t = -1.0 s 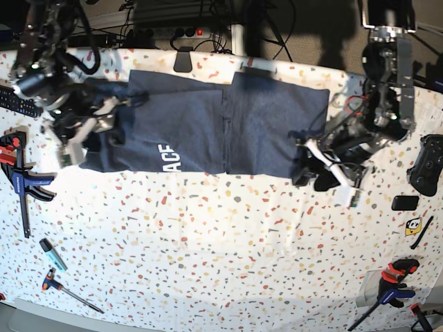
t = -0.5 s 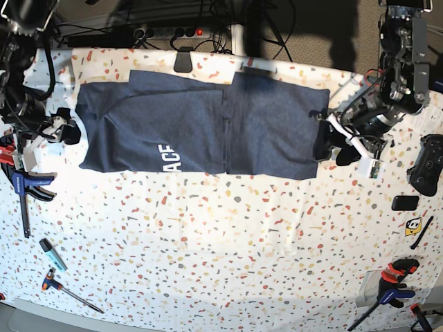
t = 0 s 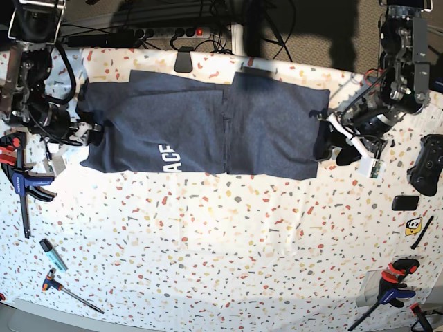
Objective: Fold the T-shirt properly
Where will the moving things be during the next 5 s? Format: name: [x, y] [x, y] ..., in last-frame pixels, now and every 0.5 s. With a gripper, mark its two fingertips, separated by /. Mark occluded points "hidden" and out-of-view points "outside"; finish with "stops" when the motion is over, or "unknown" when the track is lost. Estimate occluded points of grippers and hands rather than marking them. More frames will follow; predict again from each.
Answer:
dark blue T-shirt with white lettering: [206, 127] [209, 125] [214, 130] [219, 134] [228, 130] [230, 129] [230, 129] [233, 138] [236, 146] [236, 150] [235, 155]
robot's left gripper: [335, 161]/[317, 155] [335, 161]/[317, 155] [334, 153]/[317, 148] [334, 146]/[316, 141] [333, 143]/[316, 137] [299, 132]/[299, 131] [272, 104]/[271, 104] [270, 113]/[269, 113] [270, 180]/[270, 180] [257, 223]/[256, 222] [257, 219]/[256, 219]
robot's right gripper: [117, 140]/[102, 143] [126, 143]/[124, 143] [113, 176]/[112, 177] [231, 167]/[230, 168] [314, 151]/[297, 166] [229, 201]/[229, 201] [206, 214]/[206, 214] [190, 176]/[190, 176] [191, 145]/[191, 145] [195, 144]/[195, 144] [197, 128]/[197, 128]

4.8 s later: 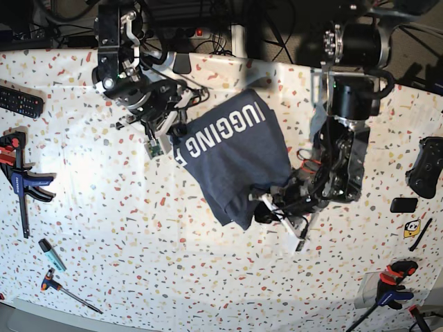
robot's left gripper: [258, 213]/[258, 213] [255, 218]/[255, 218] [257, 223]/[257, 223] [291, 207]/[291, 207] [299, 168]/[298, 168] [306, 169]/[305, 169] [323, 190]/[323, 190] [359, 140]/[358, 139] [380, 70]/[380, 70] [374, 13]/[374, 13] outside
robot's right gripper: [196, 134]/[196, 134] [199, 124]/[199, 124] [185, 141]/[185, 141] [149, 184]/[149, 184] [181, 179]/[181, 179] [195, 152]/[195, 152] [169, 154]/[169, 154] [127, 115]/[127, 115] [96, 63]/[96, 63] [101, 9]/[101, 9] outside

